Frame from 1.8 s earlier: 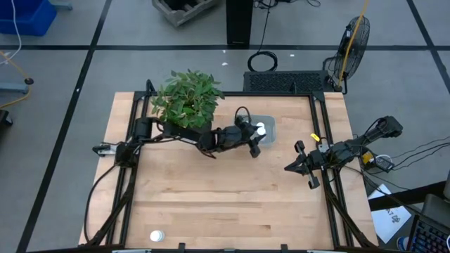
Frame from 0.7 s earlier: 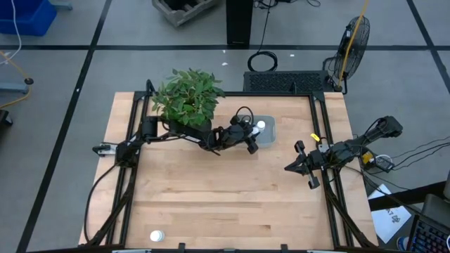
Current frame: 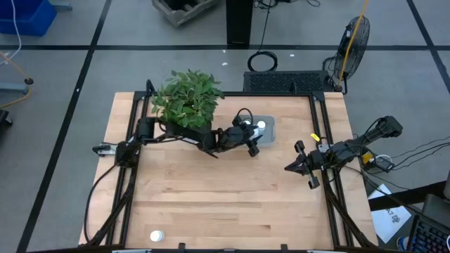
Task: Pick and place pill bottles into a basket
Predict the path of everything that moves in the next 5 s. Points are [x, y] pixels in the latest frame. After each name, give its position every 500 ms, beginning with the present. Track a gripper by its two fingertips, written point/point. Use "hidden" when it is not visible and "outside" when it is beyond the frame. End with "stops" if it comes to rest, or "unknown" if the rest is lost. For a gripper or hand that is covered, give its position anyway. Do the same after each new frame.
robot's left gripper: [258, 127]/[262, 134] [264, 149]/[267, 158] [243, 197]/[242, 204] [196, 207]/[195, 217] [169, 210]/[173, 224] [152, 222]/[157, 233] [150, 224]/[154, 237] [157, 220]/[158, 234] [152, 217]/[153, 233] [153, 227]/[153, 245] [154, 227]/[154, 244]

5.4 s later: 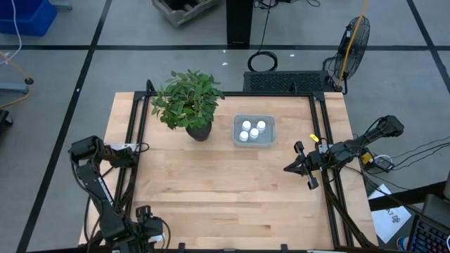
white pill bottle: [157, 236] [157, 236] hidden hidden hidden hidden [254, 145] [249, 153] [252, 156] [256, 150] hidden
green potted plant: [188, 104] [188, 104] [188, 104] [188, 104] [192, 101] [196, 99] [199, 97] [200, 100] stops
robot's left gripper: [157, 227]/[157, 243] [159, 231]/[158, 243] [164, 229]/[163, 238] [194, 199]/[193, 207] [227, 158]/[226, 166] [246, 134]/[245, 141] [254, 135]/[253, 142] [248, 154]/[247, 161] [250, 156]/[249, 165] [255, 141]/[258, 148] [248, 164]/[250, 173]

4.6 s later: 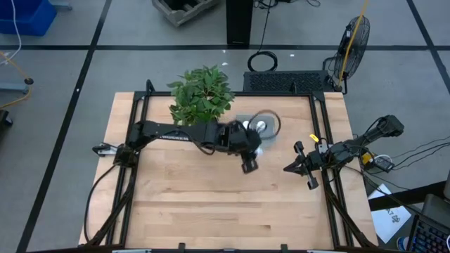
white pill bottle: [257, 148] hidden hidden hidden [250, 165] [250, 173] [248, 179] [238, 182] [232, 185] stops
robot's left gripper: [254, 144]/[257, 152] [248, 164]/[250, 172] [239, 162]/[241, 171] [248, 159]/[249, 168] [248, 162]/[248, 171] [251, 170]/[250, 178] [252, 175]/[250, 183] [238, 177]/[237, 185] [235, 181]/[233, 189] [237, 177]/[235, 188] [227, 179]/[226, 186]
robot's right gripper: [285, 170]/[285, 170] [285, 170]/[285, 170] [285, 170]/[285, 170] [285, 170]/[285, 170] [285, 170]/[285, 170] [287, 168]/[287, 167] [285, 174]/[285, 174] [284, 178]/[284, 178] [287, 185]/[287, 185] [285, 187]/[285, 186] [273, 181]/[273, 180]

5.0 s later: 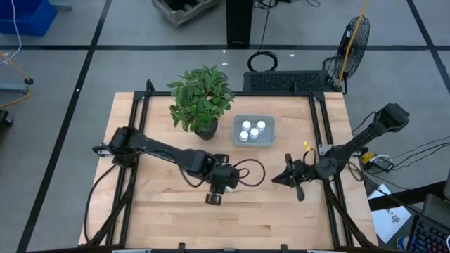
white pill bottle: [231, 186] [231, 186] [231, 186] [231, 186] [231, 186] [231, 186] [231, 186] [231, 186] [232, 186] [233, 183] [236, 176]
robot's left gripper: [227, 179]/[226, 186] [214, 185]/[214, 185] [193, 171]/[193, 171] [186, 174]/[186, 174] [184, 174]/[184, 174] [182, 174]/[182, 174] [177, 173]/[177, 173] [172, 169]/[171, 170] stops
robot's right gripper: [273, 181]/[273, 180] [252, 193]/[252, 189] [235, 195]/[235, 179] [231, 192]/[232, 177] [230, 191]/[231, 176] [225, 194]/[225, 179] [225, 194]/[226, 179] [226, 194]/[227, 180] [227, 194]/[227, 181] [228, 189]/[228, 182] [230, 181]/[231, 174]

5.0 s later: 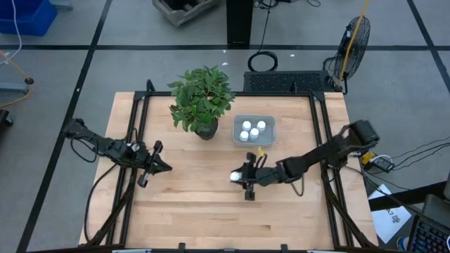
white pill bottle: [236, 176] [246, 161] [256, 146] [264, 134] stops
robot's right gripper: [230, 181]/[231, 174] [250, 145]/[253, 139] [257, 135]/[261, 130] [258, 134]/[262, 130] [259, 135]/[263, 130] [258, 136]/[262, 130] [256, 135]/[262, 127] [269, 135]/[269, 135] [284, 143]/[284, 143] [282, 149]/[282, 149] [282, 149]/[282, 149]

